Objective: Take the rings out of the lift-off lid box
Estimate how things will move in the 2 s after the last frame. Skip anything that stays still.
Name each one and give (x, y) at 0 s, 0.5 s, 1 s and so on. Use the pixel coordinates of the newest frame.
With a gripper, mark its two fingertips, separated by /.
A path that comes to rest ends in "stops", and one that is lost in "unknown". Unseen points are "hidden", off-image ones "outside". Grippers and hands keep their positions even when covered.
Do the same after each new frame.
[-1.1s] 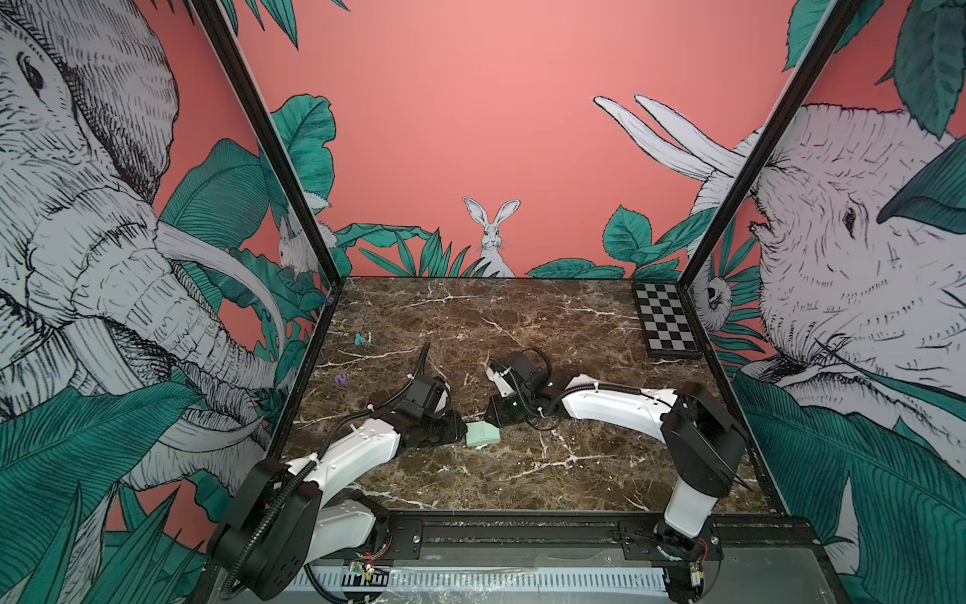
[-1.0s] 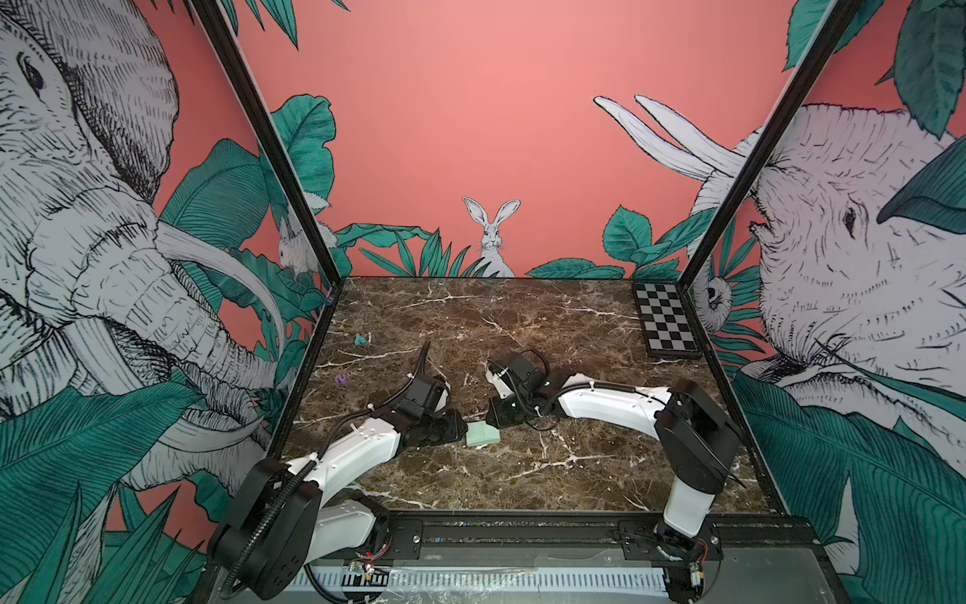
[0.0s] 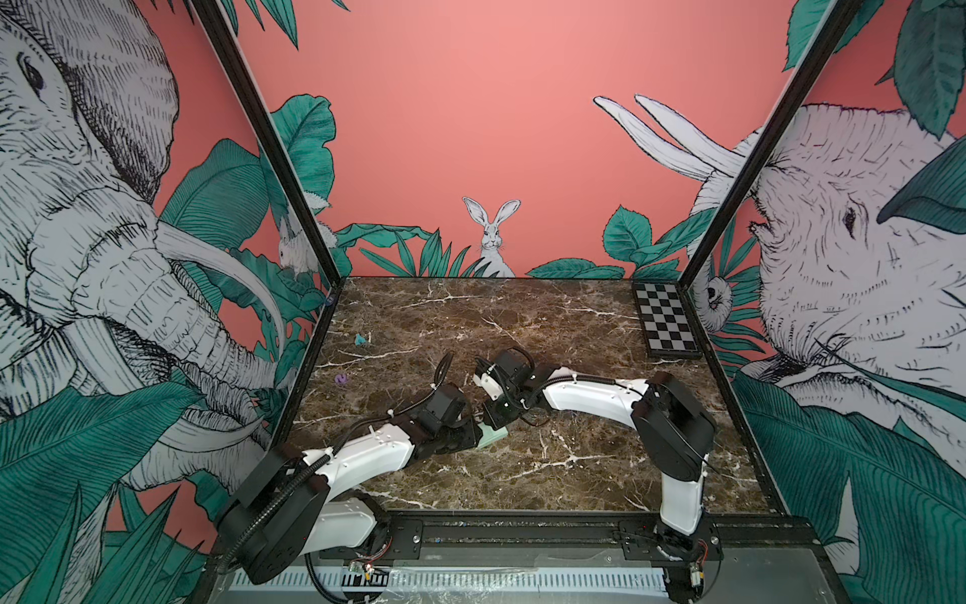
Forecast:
robot's left gripper: (473, 438)/(483, 435) (472, 434)/(494, 428) (405, 380)/(443, 376) (369, 374)/(405, 374) (375, 357)/(410, 358)
robot's right gripper: (484, 422)/(487, 420) (486, 397)/(495, 391) (585, 357)/(622, 347) (626, 374)/(661, 374) (619, 364)/(653, 363)

